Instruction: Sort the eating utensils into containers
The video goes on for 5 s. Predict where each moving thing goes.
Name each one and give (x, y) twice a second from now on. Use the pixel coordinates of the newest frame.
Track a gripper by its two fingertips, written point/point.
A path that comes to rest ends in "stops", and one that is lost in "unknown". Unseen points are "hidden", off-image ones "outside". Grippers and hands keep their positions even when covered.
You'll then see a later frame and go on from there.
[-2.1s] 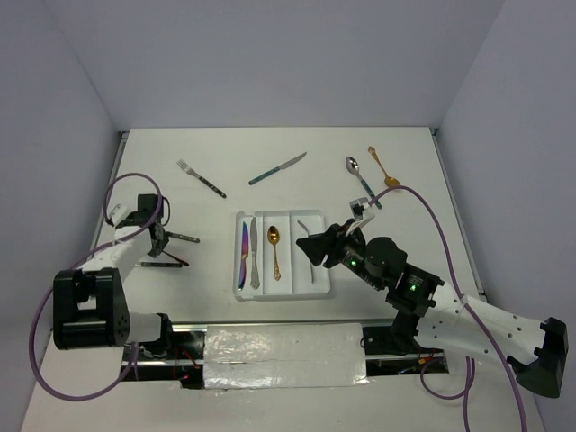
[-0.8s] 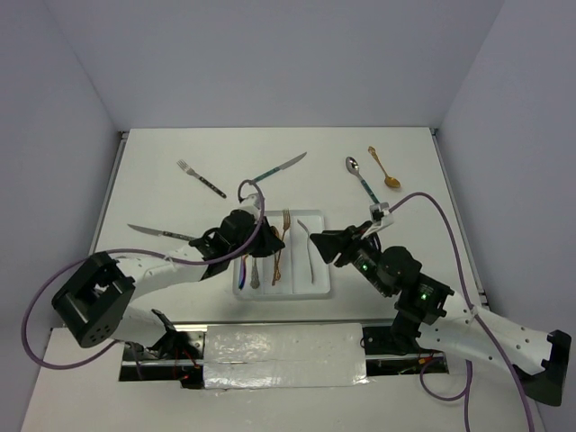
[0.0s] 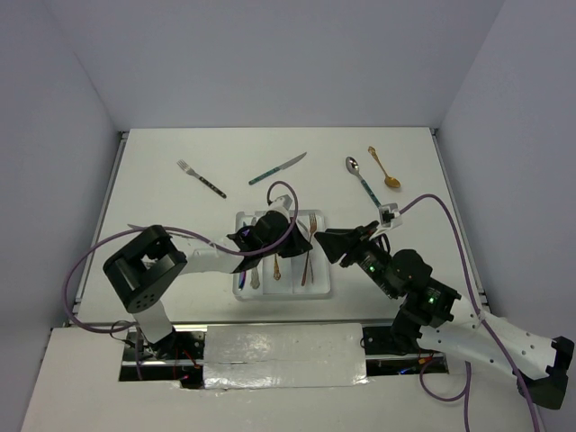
silver spoon with black handle: hidden hidden hidden (146, 265) (146, 264) (146, 263) (146, 261) (148, 264) (177, 238) (235, 223) (269, 235)
robot's left gripper: (310, 245)/(310, 245) (306, 245)/(313, 244) (287, 226)/(296, 225) (183, 230)/(189, 222) (158, 260)/(161, 251) (148, 268)/(150, 256) (153, 268)/(155, 258) (154, 264)/(154, 260) (161, 251)/(163, 247) (242, 229)/(246, 228) (273, 247)/(277, 247)

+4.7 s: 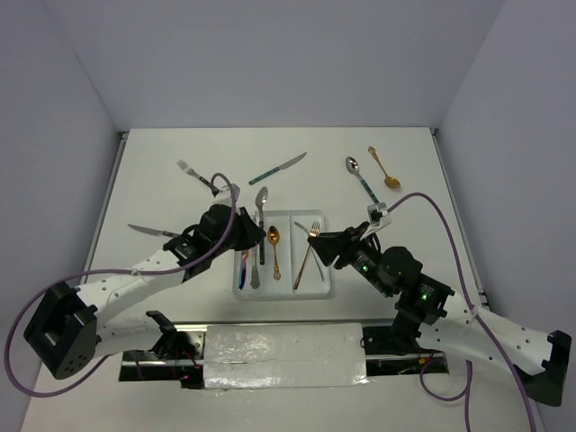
silver spoon with black handle: (262, 226) (275, 241) (276, 247) (279, 253) stops
knife with dark handle: (164, 233) (164, 233) (164, 233) (164, 233) (164, 233) (164, 233) (164, 233) (167, 231) (212, 213) (244, 213) (251, 232)
robot's left gripper: (260, 233)/(264, 232) (275, 251)/(278, 250) (275, 254)/(278, 253) (271, 256)/(282, 254) (232, 213)/(243, 206) (181, 230)/(188, 218) (181, 246)/(188, 234) (182, 241)/(183, 238) (202, 232)/(202, 232) (241, 241)/(241, 241) (252, 261)/(252, 261)

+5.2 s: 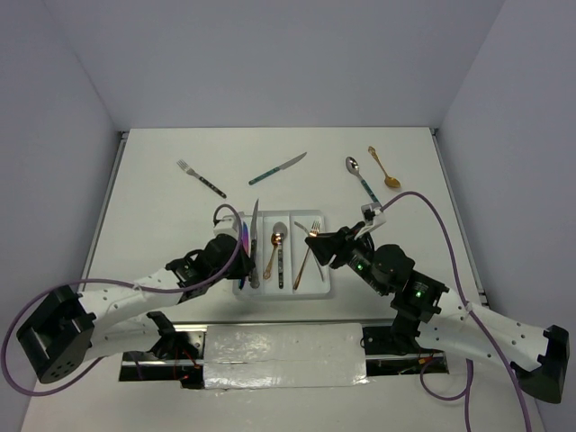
knife with dark handle: (253, 239) (248, 246) (254, 254) stops
silver spoon with teal handle: (364, 183) (364, 183) (364, 183) hidden hidden (364, 183) (364, 183) (364, 183) (364, 183) (364, 185) (349, 178)
robot's left gripper: (252, 263)/(252, 263) (248, 269)/(248, 269) (241, 272)/(254, 271) (268, 210)/(285, 214) (271, 232)/(294, 247) (248, 224)/(275, 235) (246, 221)/(273, 232) (245, 221)/(272, 232) (242, 222)/(270, 233) (239, 219)/(268, 228) (237, 217)/(266, 226)
robot's right gripper: (307, 237)/(317, 234) (307, 237)/(317, 234) (307, 237)/(317, 234) (308, 235)/(320, 231) (344, 139)/(362, 140) (357, 165)/(374, 162) (359, 183)/(374, 176) (358, 190)/(369, 183) (365, 186)/(369, 183) (364, 189)/(365, 188) (348, 181)/(350, 180)

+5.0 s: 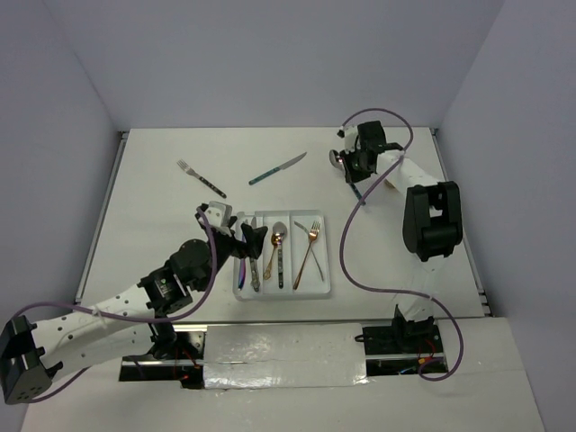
silver spoon with teal handle: (347, 177) (308, 192) (282, 233) (279, 238) stops
robot's left gripper: (237, 217)/(266, 226) (226, 216)/(257, 222) (224, 216)/(254, 222) (224, 216)/(254, 222) (225, 217)/(255, 223) (225, 217)/(255, 223) (226, 218)/(256, 224) (235, 221)/(265, 228) stops
robot's right gripper: (348, 180)/(350, 180) (292, 198)/(294, 198) (280, 235)/(282, 235) (278, 240)/(280, 240) (281, 218)/(295, 220) (347, 178)/(359, 183) (360, 175)/(375, 184) (385, 188)/(396, 202) (387, 186)/(394, 201) (393, 182)/(397, 196) (392, 180)/(394, 188)

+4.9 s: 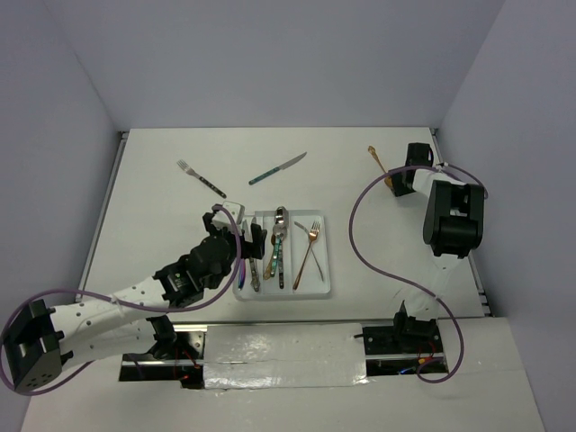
large ornate gold spoon: (384, 168) (382, 167) (373, 156) (345, 131) (293, 187) (286, 231) (278, 238) (276, 236) (274, 242) (269, 247) (269, 247)
robot's left gripper: (236, 222)/(266, 230) (237, 223)/(266, 231) (238, 222)/(268, 231) (238, 220)/(267, 229) (232, 218)/(261, 226) (228, 221)/(257, 228) (222, 218)/(252, 224) stops
robot's right gripper: (392, 179)/(394, 189) (392, 184)/(393, 186) (393, 169)/(393, 169) (374, 133)/(374, 133) (315, 170)/(315, 170) (300, 210)/(300, 210) (291, 209)/(291, 209) (288, 200)/(289, 198) (283, 202)/(285, 196) (282, 194)/(286, 189) (281, 204)/(286, 199)

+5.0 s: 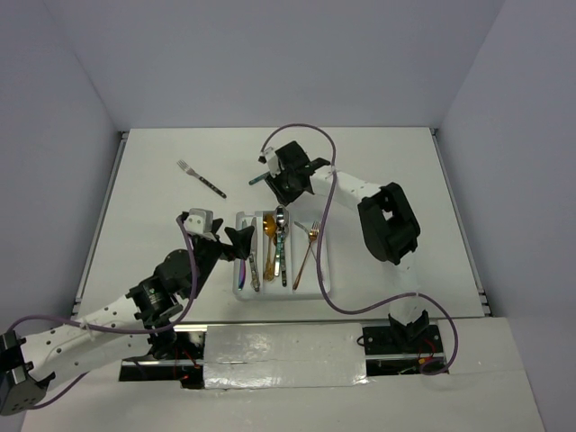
robot's left gripper: (223, 219)/(252, 225) (222, 218)/(251, 224) (223, 219)/(252, 225) (223, 219)/(252, 225) (223, 219)/(252, 226) (223, 220)/(253, 226) (224, 221)/(253, 224) (210, 191)/(227, 179) (204, 184)/(214, 174) (206, 192)/(215, 183) (205, 195)/(215, 185)
robot's right gripper: (280, 202)/(286, 197) (285, 207)/(290, 202) (284, 200)/(290, 196) (281, 205)/(287, 200) (280, 213)/(286, 208) (278, 224)/(283, 219) (285, 211)/(291, 206) (305, 249)/(312, 244) (305, 262)/(311, 257) (301, 265)/(307, 260) (300, 266)/(306, 260)

